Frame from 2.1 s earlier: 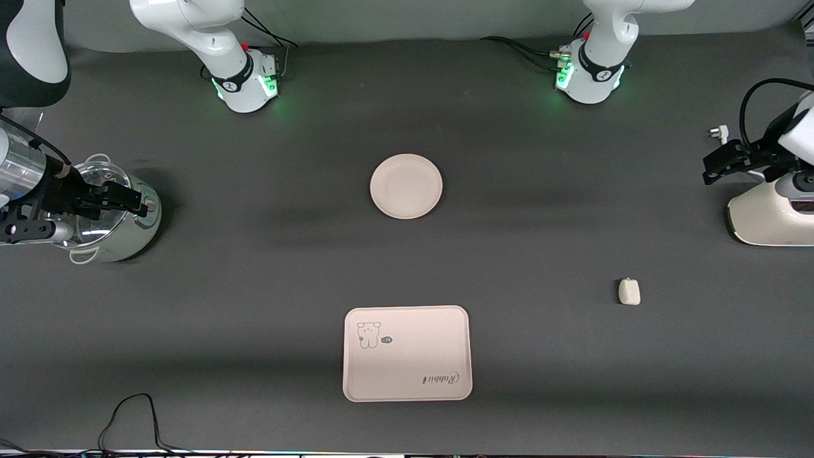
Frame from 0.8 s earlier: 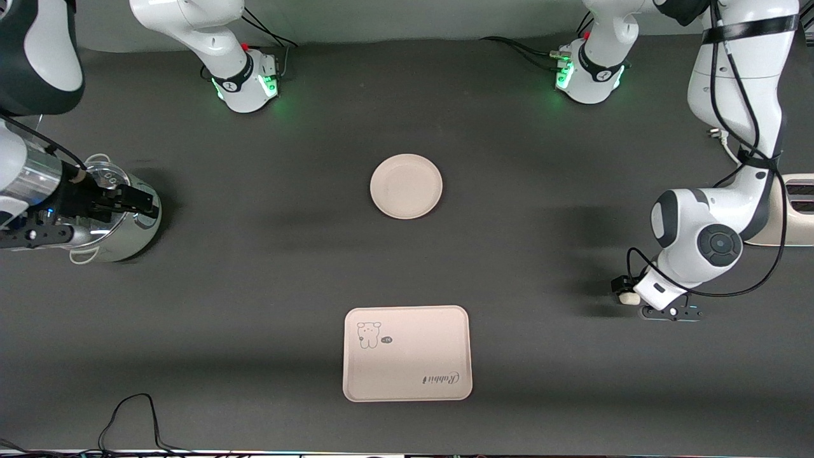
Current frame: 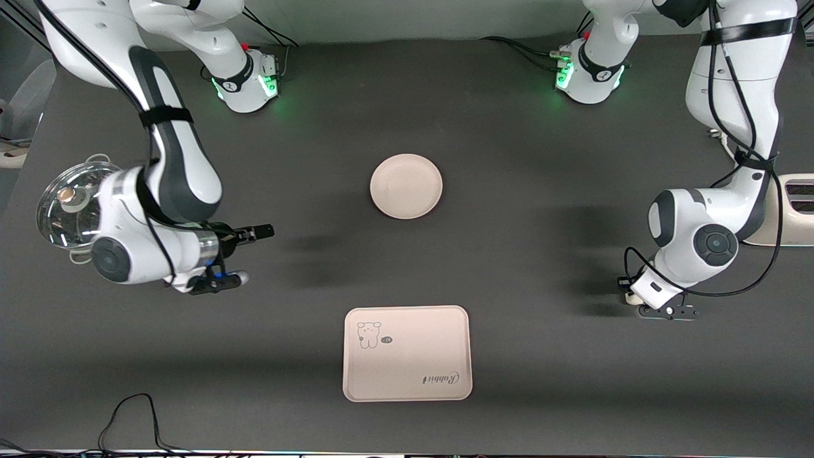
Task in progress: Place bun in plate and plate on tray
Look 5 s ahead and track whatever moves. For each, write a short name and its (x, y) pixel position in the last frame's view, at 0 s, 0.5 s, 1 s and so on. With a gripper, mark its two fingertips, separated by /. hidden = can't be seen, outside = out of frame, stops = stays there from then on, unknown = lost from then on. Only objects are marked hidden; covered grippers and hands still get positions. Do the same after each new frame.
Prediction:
small white bun: (632, 295) (612, 247) (462, 188) hidden hidden hidden hidden hidden (410, 192) stops
robot's left gripper: (630, 293)/(635, 293) (606, 250)/(612, 249) (458, 185)/(463, 184) (404, 168)/(408, 166) (402, 185)/(416, 181) (399, 191)/(429, 179) (430, 222)/(462, 207) (549, 264)/(589, 250) (641, 254)/(687, 245) (716, 223)/(766, 215) (736, 218)/(786, 210)
robot's right gripper: (240, 237)/(272, 230) (270, 238)/(300, 232) (277, 237)/(306, 234) (269, 233)/(298, 232) (268, 231)/(297, 231) (276, 223)/(305, 222) (299, 203)/(329, 198) (336, 181)/(365, 176) (354, 187)/(382, 184) (364, 188)/(385, 187) (377, 188)/(381, 188)

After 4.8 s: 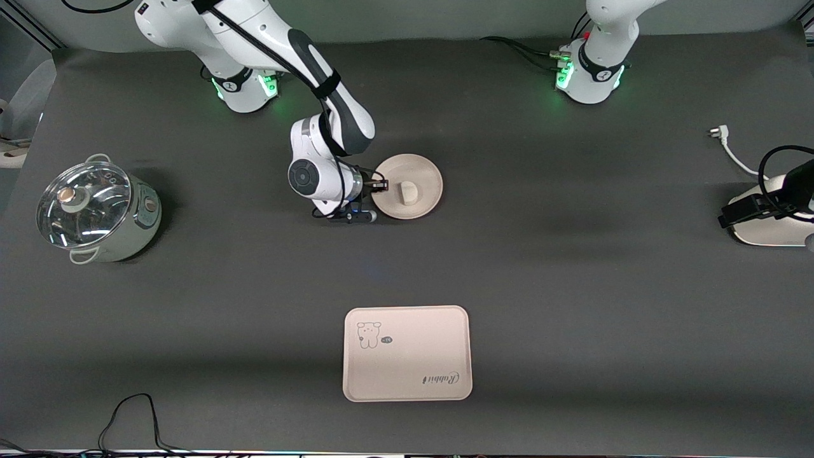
small white bun: (410, 192) (414, 196) (406, 207) (393, 223) (384, 268) (394, 314) (404, 338) (403, 349) (402, 357) stops
round beige plate: (406, 186) (412, 190) (404, 199) (390, 215) (383, 259) (394, 304) (405, 329) (406, 339) stops
robot's left gripper: (724, 223)/(774, 214) (742, 212)/(794, 204) (729, 191)/(783, 186) (705, 198)/(757, 196) (704, 201)/(757, 199) (702, 208)/(754, 206) (696, 209)/(750, 209) (697, 210)/(751, 209) (696, 211)/(750, 211) stops
robot's right gripper: (372, 188)/(384, 188) (380, 187)/(381, 187) (370, 192)/(371, 192) (352, 205)/(354, 205) (334, 244)/(336, 245) (363, 293)/(364, 293) (376, 314)/(377, 314) (370, 321)/(375, 323) (343, 318)/(368, 327) (246, 305)/(282, 310) (147, 259)/(192, 260)

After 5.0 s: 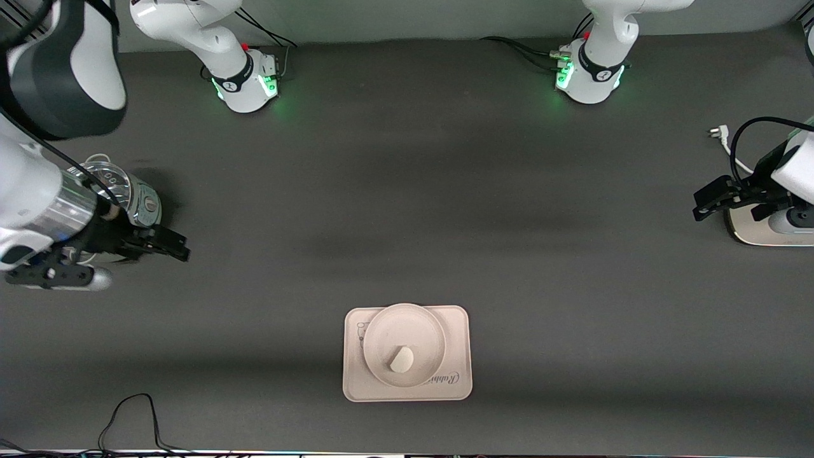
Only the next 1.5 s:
robot's left gripper: (697, 216)/(752, 216) (690, 217)/(746, 219) (620, 257)/(667, 263) (610, 250)/(654, 255)
robot's right gripper: (144, 257)/(189, 258) (102, 223)/(146, 221) (125, 210)/(170, 205) (125, 210)/(169, 205)

